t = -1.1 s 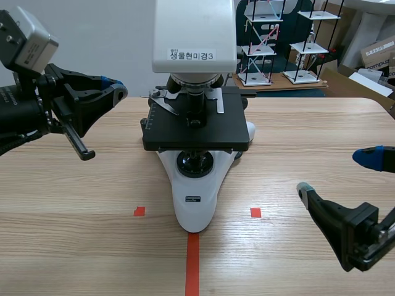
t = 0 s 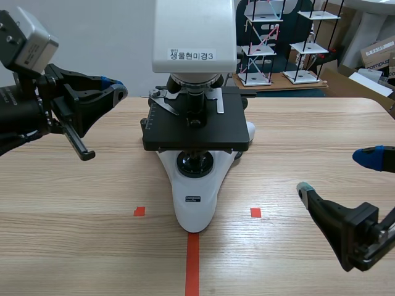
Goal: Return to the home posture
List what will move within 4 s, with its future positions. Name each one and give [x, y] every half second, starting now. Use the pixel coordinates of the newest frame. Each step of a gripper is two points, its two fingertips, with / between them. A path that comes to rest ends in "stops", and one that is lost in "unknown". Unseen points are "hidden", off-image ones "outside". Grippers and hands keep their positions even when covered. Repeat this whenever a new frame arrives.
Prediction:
left gripper: [125, 91]/[121, 84] [104, 129]/[81, 120] [84, 167]/[40, 156] [64, 205]/[0, 192] [62, 201]/[0, 189] stops

